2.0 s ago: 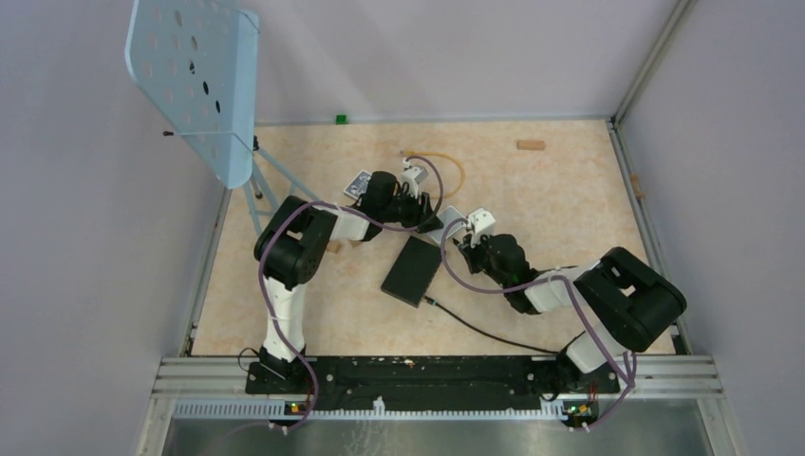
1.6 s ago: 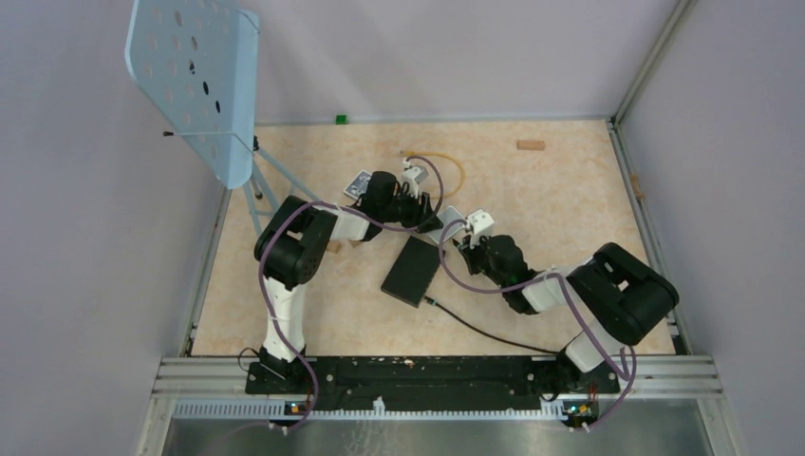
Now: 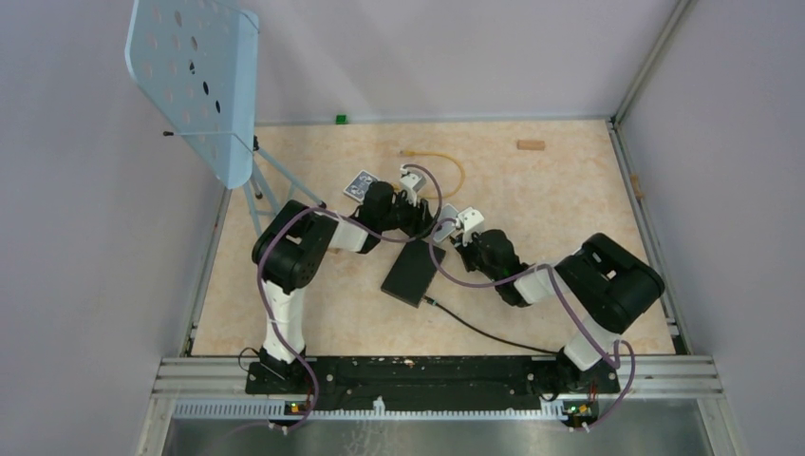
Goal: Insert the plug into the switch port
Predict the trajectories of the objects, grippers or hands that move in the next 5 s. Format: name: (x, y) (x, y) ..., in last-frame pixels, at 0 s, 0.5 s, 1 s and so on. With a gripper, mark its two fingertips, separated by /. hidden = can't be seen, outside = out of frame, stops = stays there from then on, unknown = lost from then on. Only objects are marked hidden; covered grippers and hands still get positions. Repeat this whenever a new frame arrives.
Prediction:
yellow ethernet cable: (458, 184) (458, 184) (458, 184) (458, 184) (458, 184) (455, 183) (459, 172) (460, 173) (448, 198) (424, 221) (435, 208)
robot's left gripper: (432, 221)/(442, 228) (417, 210)/(436, 216) (389, 191)/(417, 197) (355, 219)/(386, 222) (338, 238)/(370, 238) (337, 240)/(369, 240) (341, 234)/(372, 238) (356, 206)/(379, 241) (375, 203)/(385, 254) (389, 219)/(388, 269) (387, 195)/(395, 251)
robot's right gripper: (458, 245)/(459, 244) (460, 252)/(467, 249) (469, 225)/(480, 221) (434, 206)/(445, 197) (404, 194)/(414, 182) (407, 196)/(411, 190) (423, 178)/(423, 177) (442, 169)/(443, 168) (442, 229)/(442, 228) (426, 244)/(426, 243) (429, 221)/(429, 220)

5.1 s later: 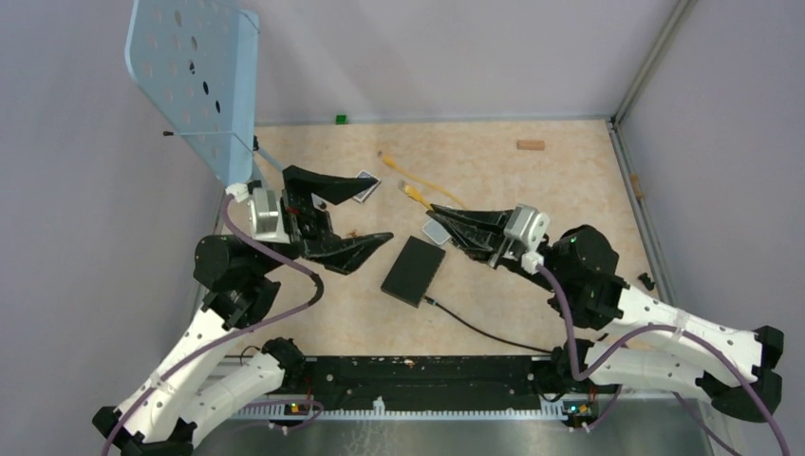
yellow ethernet cable: (447, 195) (463, 183) (465, 189) (475, 210) (471, 299) (458, 344) (485, 350) (481, 331) (474, 320) (464, 321) (460, 328)
robot's left gripper: (377, 179)/(392, 228) (378, 162)/(391, 189) (397, 181)/(397, 184) (403, 231)/(403, 231) (391, 285)/(391, 285) (387, 301)/(387, 301) (392, 280)/(381, 317) (384, 224)/(390, 280) (396, 209)/(405, 243) (407, 228)/(407, 228) (396, 278)/(396, 278)
robot's right gripper: (428, 208)/(429, 206) (417, 203)/(418, 202) (413, 205)/(414, 204) (412, 244)/(426, 213) (401, 307)/(401, 279) (385, 313)/(383, 296) (387, 297)/(387, 295) (411, 257)/(411, 256) (409, 242)/(410, 241) (410, 236)/(411, 235) (411, 285)/(418, 253)

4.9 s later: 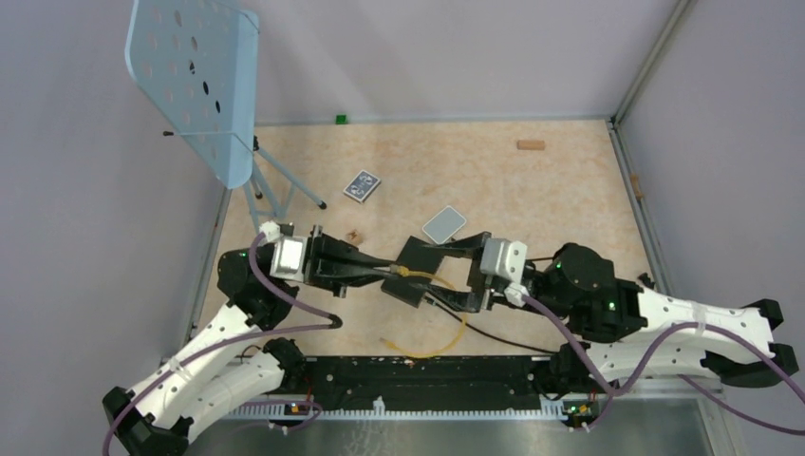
yellow ethernet cable: (460, 326) (458, 337) (461, 345) (460, 352) (476, 345) (495, 332) (501, 311) (503, 304) stops
robot's left gripper: (400, 270)/(400, 270) (386, 293)/(386, 293) (385, 297)/(385, 297) (386, 286)/(381, 308) (390, 203)/(410, 228) (397, 208)/(422, 209) (418, 201)/(436, 205) (423, 205)/(440, 209) (430, 210)/(446, 214) (435, 211)/(448, 215) (439, 212)/(451, 216)
robot's right gripper: (410, 279)/(418, 248) (392, 307)/(392, 280) (388, 305)/(389, 285) (388, 297)/(388, 295) (436, 254)/(437, 253) (477, 253)/(478, 252) (469, 232)/(470, 231) (473, 231)/(473, 231) (474, 234)/(474, 233) stops

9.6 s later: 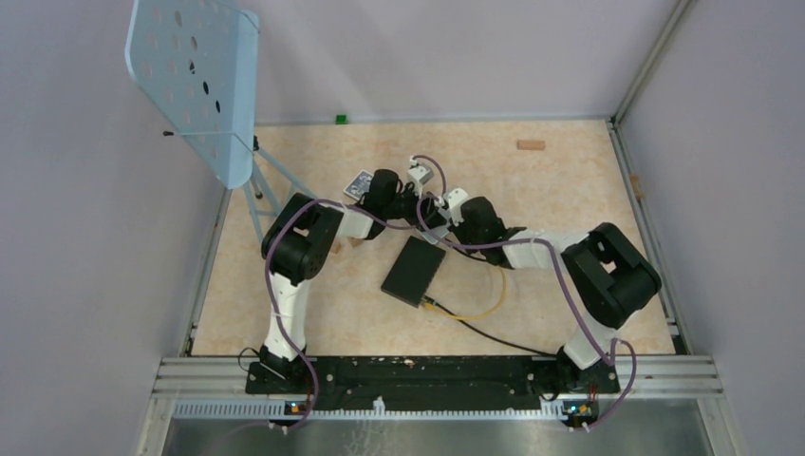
yellow ethernet cable: (499, 300) (493, 300) (498, 299) (498, 296) (501, 296) (501, 296) (492, 285) (473, 264) stops
robot's left gripper: (439, 216)/(448, 223) (437, 217)/(448, 225) (437, 217)/(446, 224) (428, 207)/(441, 213) (398, 203)/(421, 206) (373, 235)/(398, 237) (368, 241)/(394, 243) (371, 217)/(393, 231) (384, 248)/(389, 292) (423, 258)/(418, 298) (425, 273)/(423, 287)
robot's right gripper: (462, 237)/(463, 236) (464, 238)/(465, 238) (463, 233)/(464, 232) (458, 236)/(460, 234) (458, 231)/(466, 226) (437, 306)/(440, 295) (443, 314)/(445, 310) (441, 285)/(441, 284) (448, 277)/(448, 275) (441, 287)/(441, 285) (441, 289)/(441, 288)

